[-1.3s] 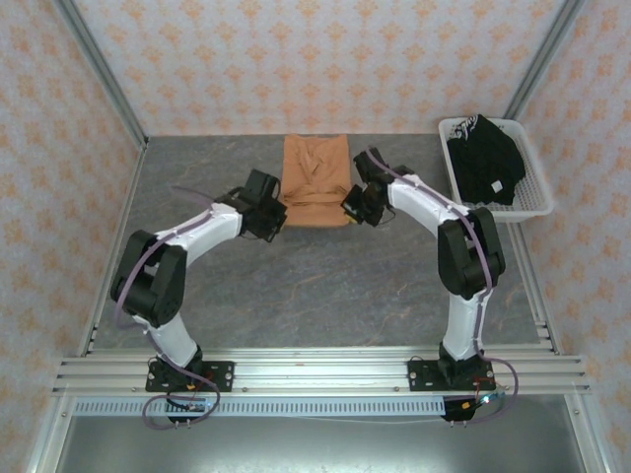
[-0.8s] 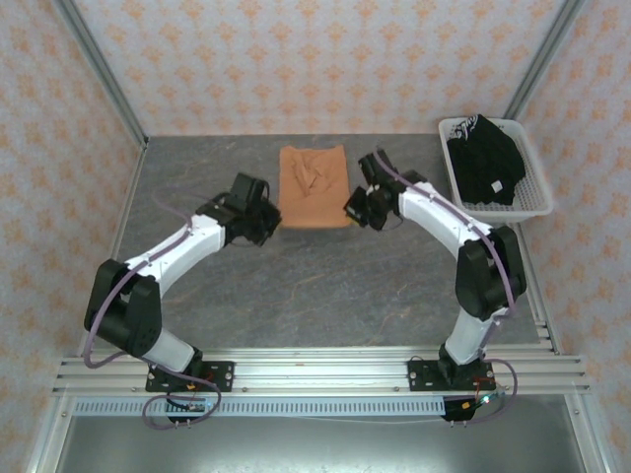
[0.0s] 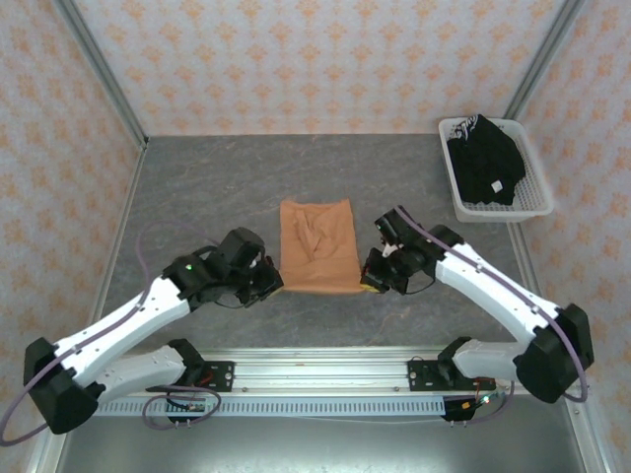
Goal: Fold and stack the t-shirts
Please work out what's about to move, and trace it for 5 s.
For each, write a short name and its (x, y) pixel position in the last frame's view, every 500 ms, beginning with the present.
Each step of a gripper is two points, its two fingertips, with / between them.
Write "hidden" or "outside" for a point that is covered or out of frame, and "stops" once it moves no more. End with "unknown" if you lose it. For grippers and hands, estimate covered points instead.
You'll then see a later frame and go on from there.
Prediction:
orange-brown t-shirt: (318, 248) (320, 248) (320, 247) (320, 243) (320, 243) (291, 228) (233, 190) (209, 165) stops
robot's left gripper: (280, 284)/(280, 284) (280, 250)/(280, 250) (277, 219)/(287, 207) (301, 267)/(316, 249) (323, 284)/(329, 261) (312, 256)/(312, 254) (232, 209)/(233, 207) (206, 190)/(208, 187) (204, 192)/(217, 169) (171, 205)/(196, 175) (157, 270)/(192, 253)
robot's right gripper: (364, 285)/(364, 285) (363, 255)/(363, 255) (347, 204)/(357, 213) (365, 221)/(378, 234) (368, 237)/(379, 251) (372, 238)/(384, 253) (374, 239)/(385, 254) (369, 232)/(380, 247) (366, 214)/(378, 229) (386, 178)/(409, 201) (435, 238)/(471, 251)

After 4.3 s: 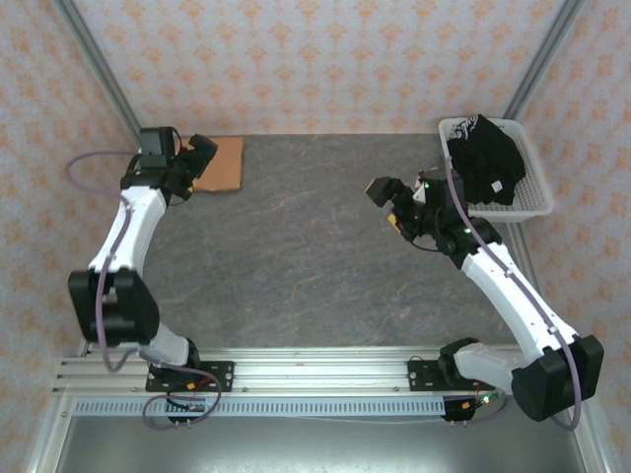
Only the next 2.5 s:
robot's left gripper: (193, 180)/(211, 150) (146, 244)/(178, 218) (168, 259)/(203, 246) (183, 223)/(217, 216) stops
robot's right gripper: (370, 192)/(390, 216) (422, 185)/(454, 206) (440, 241)/(474, 254) (439, 217)/(471, 230) (432, 214)/(464, 225) (432, 215)/(464, 225)

